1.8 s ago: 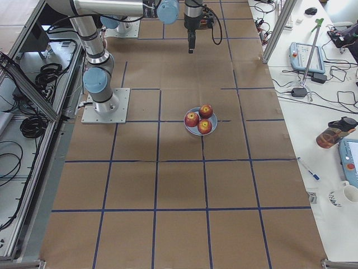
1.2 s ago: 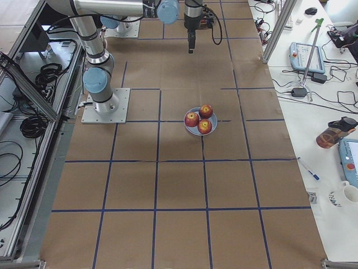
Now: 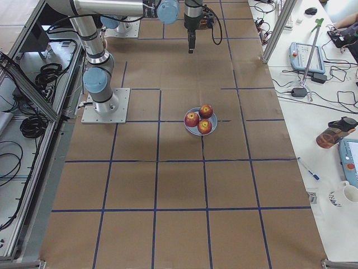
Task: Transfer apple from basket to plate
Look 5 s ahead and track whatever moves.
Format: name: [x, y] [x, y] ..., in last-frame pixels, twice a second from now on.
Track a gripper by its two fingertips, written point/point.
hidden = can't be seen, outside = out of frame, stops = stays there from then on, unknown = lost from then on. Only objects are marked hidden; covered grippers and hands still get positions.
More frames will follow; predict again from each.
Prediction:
red-yellow apple: hidden hidden hidden hidden hidden hidden hidden hidden hidden [200, 37] [199, 52]
robot's left gripper: outside outside [198, 0]/[197, 6] [203, 7]/[200, 13] [202, 12]/[200, 18] [202, 14]/[199, 20] [202, 17]/[200, 22] [203, 16]/[202, 20] [204, 18]/[204, 22] [199, 37]/[201, 42] [199, 52]/[200, 57]

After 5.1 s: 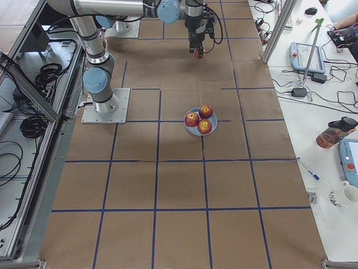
red-yellow apple: [199, 54] [199, 55] [198, 56] [198, 57] [198, 57] [198, 57] [198, 57] [198, 57] [198, 57] [198, 57] [200, 66]
robot's left gripper: [199, 53]/[200, 58] [198, 55]/[199, 60] [198, 54]/[199, 60] [198, 51]/[200, 58] [197, 25]/[198, 33] outside/[187, 4] outside stops
robot's right gripper: [191, 41]/[191, 52] [191, 41]/[191, 52] [191, 40]/[192, 51] [194, 40]/[195, 51] [202, 42]/[203, 53] [206, 42]/[206, 52] [207, 42]/[206, 51] [206, 46]/[205, 55] [200, 53]/[200, 62] [199, 56]/[199, 63] [203, 52]/[203, 58]

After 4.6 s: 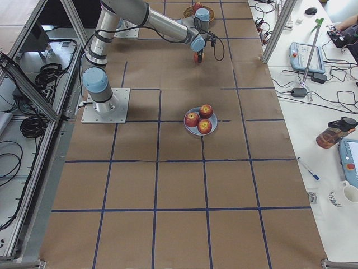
red-yellow apple: [199, 57] [201, 70] [203, 83] [206, 95] [204, 101] [203, 108] [202, 112] stops
robot's right gripper: [199, 57]/[199, 63] [204, 51]/[204, 57] [210, 67]/[210, 74] [206, 94]/[208, 103] [203, 108]/[205, 117] [203, 110]/[205, 119] [202, 107]/[205, 120] [209, 94]/[213, 107] [208, 62]/[210, 75] [200, 41]/[199, 53] [194, 37]/[193, 49]

